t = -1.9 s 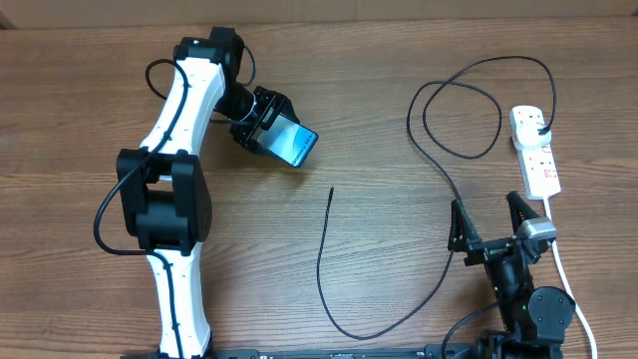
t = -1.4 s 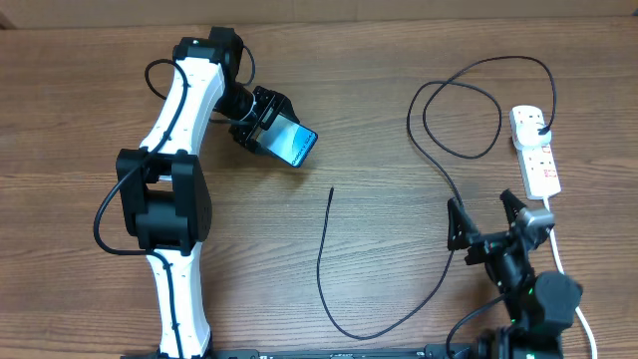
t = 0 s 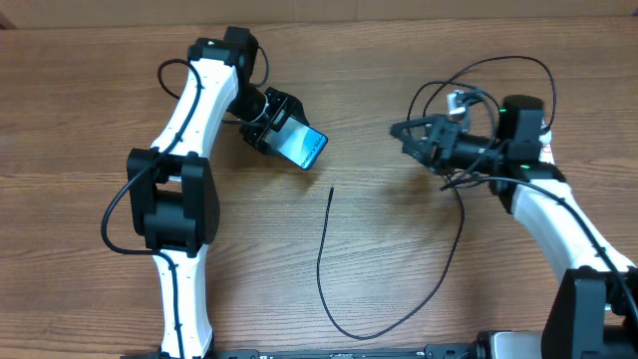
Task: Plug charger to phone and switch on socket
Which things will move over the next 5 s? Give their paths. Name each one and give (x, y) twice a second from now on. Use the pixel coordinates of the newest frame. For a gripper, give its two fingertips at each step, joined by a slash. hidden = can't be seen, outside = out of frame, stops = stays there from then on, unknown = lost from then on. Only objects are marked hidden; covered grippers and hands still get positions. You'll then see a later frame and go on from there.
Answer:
blue-screen smartphone: (296, 142) (313, 144) (332, 148) (343, 151) (351, 155) (354, 156) stops
robot's left gripper: (288, 153)/(307, 125) (304, 157)/(321, 128) (326, 160)/(343, 130) (337, 161)/(354, 132) (348, 167)/(365, 138) stops
robot's right gripper: (388, 132)/(400, 146) (352, 138)/(377, 157) (351, 139)/(376, 160) (346, 150)/(375, 167) (347, 149)/(377, 166) (353, 152)/(375, 164) (356, 155)/(369, 162) (359, 155)/(369, 161) (361, 158)/(368, 163) stops

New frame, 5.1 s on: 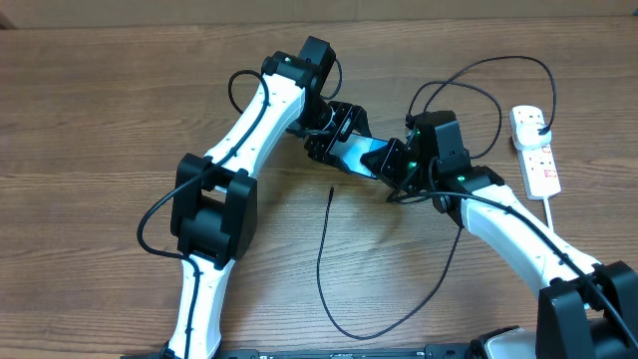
blue-screen smartphone: (359, 156) (360, 157) (390, 156) (381, 135) (372, 120) (368, 112) (372, 114) stops
robot's left gripper: (352, 167)/(369, 137) (350, 173)/(373, 131) (318, 157)/(342, 116) (321, 140)/(345, 99) (333, 125)/(354, 83) (347, 117)/(360, 88) (356, 117)/(366, 96) (360, 114)/(367, 100) (362, 113)/(367, 101) (367, 115)/(372, 105) (370, 108)/(371, 107)
robot's right gripper: (366, 160)/(366, 160) (367, 162)/(367, 162) (397, 159)/(397, 159) (388, 138)/(388, 138) (380, 127)/(380, 127) (380, 117)/(380, 117) stops

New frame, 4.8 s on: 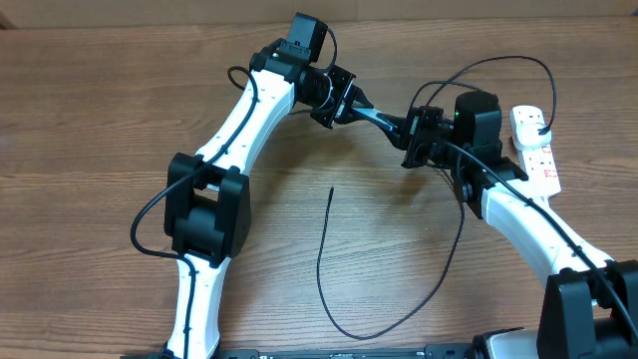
blue-screen smartphone: (374, 117) (374, 114) (373, 118) (354, 115) (320, 108) (301, 119) (287, 114) (272, 111) (262, 110) stops
robot's left gripper: (367, 114)/(371, 106) (371, 108)/(371, 106) (368, 111)/(368, 110) (356, 105)/(356, 104) (316, 99)/(317, 98) (312, 108)/(312, 108) (295, 96)/(295, 96) (271, 92)/(271, 92) stops
robot's right gripper: (378, 120)/(378, 120) (380, 118)/(380, 119) (380, 106)/(373, 133) (383, 105)/(378, 135) (377, 120)/(383, 144) (372, 142)/(387, 162) (349, 148)/(370, 163) (335, 169)/(375, 176) (322, 192)/(362, 196) (322, 195)/(361, 200) (326, 195)/(357, 199)

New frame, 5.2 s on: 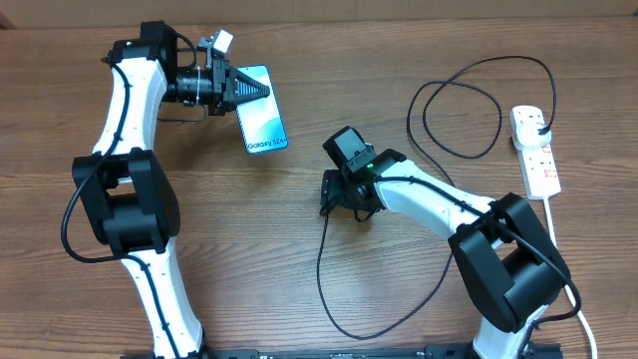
blue-screen smartphone: (259, 109) (259, 109) (259, 109) (259, 109) (259, 109) (259, 109) (259, 109) (259, 109) (259, 111) (262, 103) (266, 86)
black charger cable: (455, 189) (455, 189) (455, 189) (456, 189) (456, 189) (456, 189) (456, 189) (456, 189) (453, 186) (451, 179) (449, 171)
robot's left gripper: (267, 91)/(267, 91) (267, 91)/(267, 91) (267, 91)/(267, 91) (267, 91)/(267, 91) (267, 91)/(267, 91) (267, 91)/(267, 91) (267, 91)/(267, 91) (267, 91)/(267, 91) (268, 93)/(268, 93) (269, 86)/(269, 86) (274, 64)/(274, 64)
robot's right gripper: (328, 195)/(358, 199) (335, 197)/(363, 201) (344, 201)/(363, 206) (348, 201)/(356, 204) (350, 197)/(359, 200) (353, 199)/(358, 200) (352, 199)/(359, 202) (354, 201)/(357, 202) (338, 202)/(338, 202) (318, 151)/(318, 151) (312, 149)/(312, 148)

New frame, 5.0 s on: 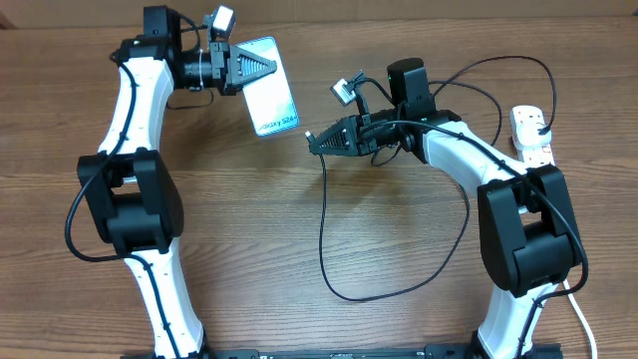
blue-screen smartphone: (266, 86) (274, 63) (282, 41) (284, 36) (285, 38) (286, 39) (286, 39) (290, 41) (295, 43) (295, 47) (268, 43)
black charger cable: (449, 171) (443, 164) (438, 158) (436, 157) (436, 157) (436, 157) (436, 157) (435, 157) (435, 157) (434, 157) (428, 155)
robot's left gripper: (274, 64)/(274, 64) (274, 36)/(274, 36) (286, 10)/(286, 9) (288, 11)/(288, 10) (293, 14)/(293, 14) (293, 15)/(293, 15) (293, 15)/(293, 15) (298, 16)/(298, 16) (304, 19)/(304, 19) (314, 28)/(314, 28) (270, 18)/(270, 18)
robot's right gripper: (312, 149)/(312, 148) (309, 137)/(309, 137) (303, 105)/(303, 105) (302, 96)/(302, 96) (302, 97)/(302, 97) (302, 97)/(302, 97) (302, 97)/(302, 97) (301, 95)/(301, 95) (302, 97)/(302, 97) (303, 81)/(305, 92) (331, 93)/(336, 113)

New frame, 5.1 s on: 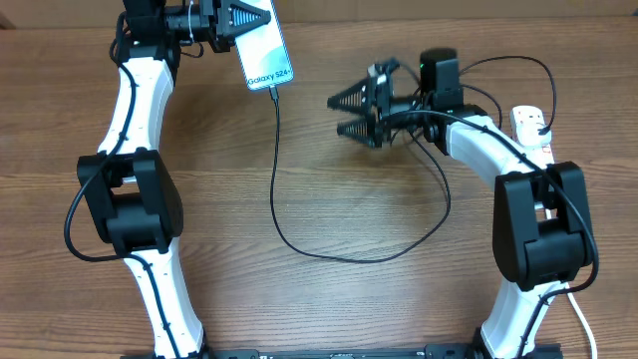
blue-screen smartphone: (261, 42) (266, 44) (285, 69) (298, 104) (303, 136) (315, 141) (326, 147) (326, 153) (328, 158) stops
black charger cable: (427, 155) (427, 155) (431, 161) (438, 171) (446, 182) (449, 185) (452, 187) stops
robot's left gripper: (269, 18)/(269, 17) (273, 17)/(273, 17) (290, 42)/(290, 42) (314, 104)/(314, 104) (314, 121)/(314, 121) (324, 127)/(324, 127) (335, 135)/(336, 135) (334, 137)/(334, 137) (335, 146)/(336, 146) (333, 147)/(339, 144) (326, 150)/(332, 145)
robot's right gripper: (331, 107)/(339, 130) (334, 154)/(363, 165) (347, 152)/(383, 163) (378, 149)/(416, 169) (401, 149)/(436, 174) stops

